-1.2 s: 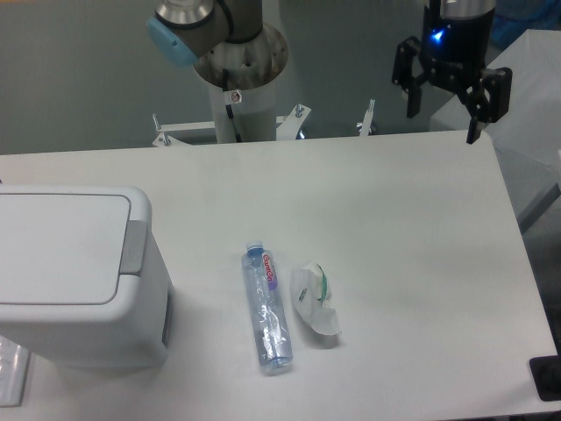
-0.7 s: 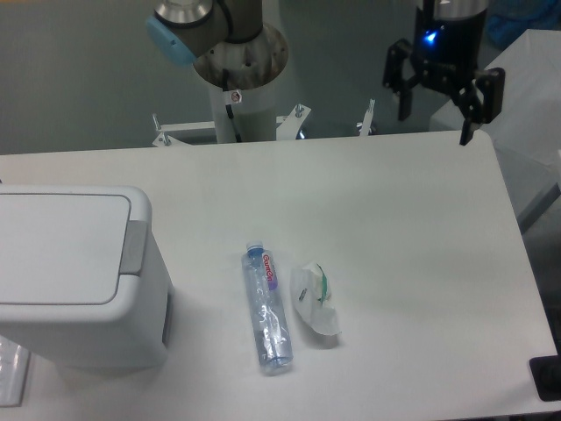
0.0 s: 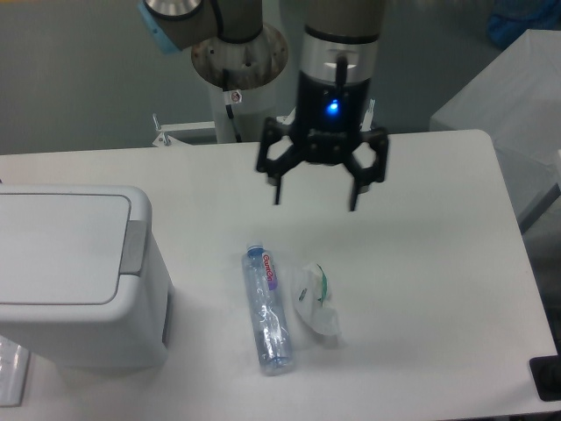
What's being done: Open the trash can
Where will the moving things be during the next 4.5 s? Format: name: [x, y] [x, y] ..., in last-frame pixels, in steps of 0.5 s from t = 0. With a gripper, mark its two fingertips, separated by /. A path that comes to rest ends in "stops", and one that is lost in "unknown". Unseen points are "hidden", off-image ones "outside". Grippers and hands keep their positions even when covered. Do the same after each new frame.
gripper: [350, 208]/[279, 203] [262, 246]/[191, 241] [224, 264]/[154, 262] [214, 266]/[145, 264] [211, 268]/[143, 265] [211, 269]/[142, 266] [211, 271]/[143, 268] [212, 274]/[144, 271] [213, 276]/[144, 273] [253, 270]/[171, 264]

